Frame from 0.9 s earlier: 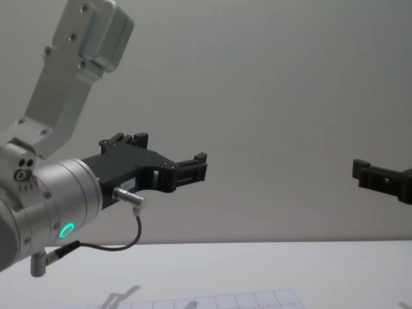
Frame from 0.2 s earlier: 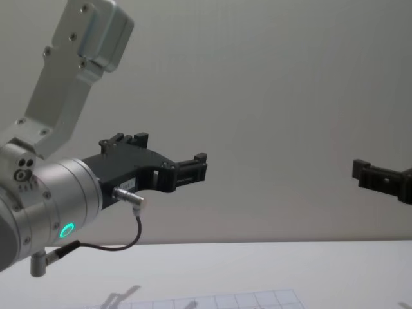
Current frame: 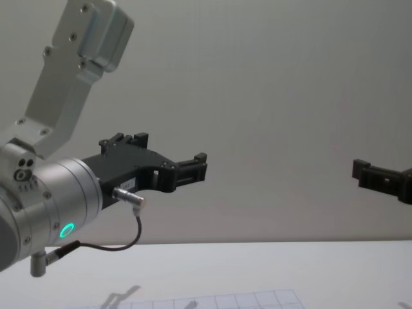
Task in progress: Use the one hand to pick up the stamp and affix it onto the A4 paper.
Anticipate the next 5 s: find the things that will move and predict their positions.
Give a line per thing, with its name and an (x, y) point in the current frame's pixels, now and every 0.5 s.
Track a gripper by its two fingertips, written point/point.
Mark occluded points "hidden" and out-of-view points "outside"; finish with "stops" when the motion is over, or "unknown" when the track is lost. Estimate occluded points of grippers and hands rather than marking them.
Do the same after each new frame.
wooden stamp: hidden hidden hidden hidden hidden hidden hidden hidden hidden (385, 263) (332, 281)
right gripper: (357, 168)/(411, 152) (360, 170)/(411, 154) outside outside outside outside outside outside outside (378, 261)/(390, 251) (323, 280)/(342, 273)

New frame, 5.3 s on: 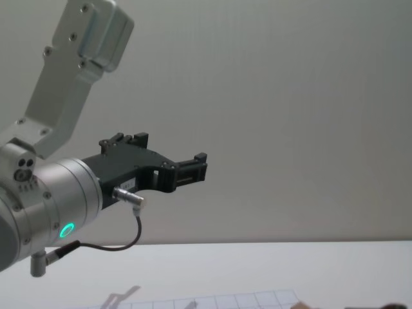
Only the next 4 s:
wooden stamp: (308, 308) (299, 293) (291, 278) (328, 228) hidden hidden hidden hidden hidden
white grid paper: (216, 303) (212, 303) (208, 303) stops
right gripper: (299, 308)/(318, 308) (291, 292)/(310, 288) (283, 275)/(302, 267) (320, 223)/(339, 215) outside outside outside outside outside

